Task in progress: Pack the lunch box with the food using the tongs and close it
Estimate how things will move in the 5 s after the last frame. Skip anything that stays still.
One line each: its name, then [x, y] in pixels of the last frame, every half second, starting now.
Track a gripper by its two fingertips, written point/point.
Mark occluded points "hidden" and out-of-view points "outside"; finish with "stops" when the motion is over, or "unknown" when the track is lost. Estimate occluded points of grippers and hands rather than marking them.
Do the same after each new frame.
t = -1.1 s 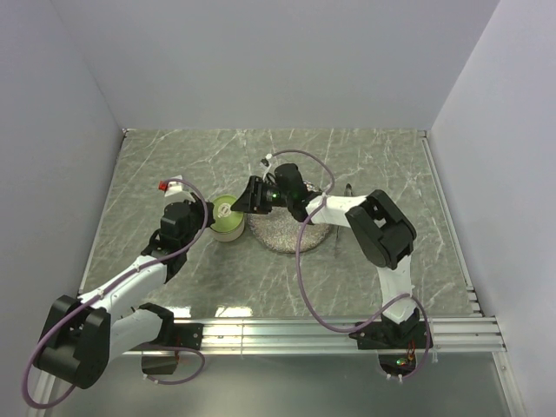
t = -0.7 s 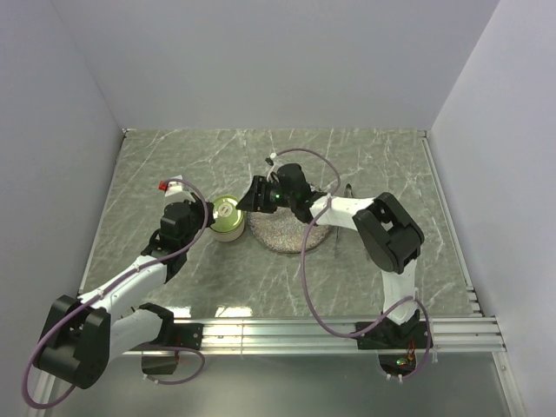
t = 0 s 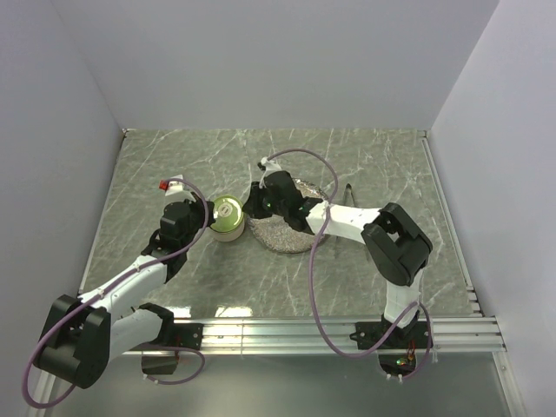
robot's left gripper: [212, 203]/[212, 203] [213, 203]/[213, 203] [213, 203]/[213, 203] [213, 204]/[213, 204] [213, 204]/[213, 204] [213, 204]/[213, 204] [213, 204]/[213, 204] [202, 202]/[212, 199] [173, 199]/[199, 189] [163, 202]/[189, 190] [161, 202]/[187, 190]
robot's right gripper: [244, 208]/[246, 208] [242, 205]/[245, 204] [240, 205]/[244, 204] [240, 207]/[243, 206] [240, 208]/[241, 207] [240, 209]/[241, 209] [239, 210]/[242, 209] [235, 212]/[250, 207] [288, 190]/[308, 187] [369, 194]/[390, 199] [363, 196]/[385, 202]

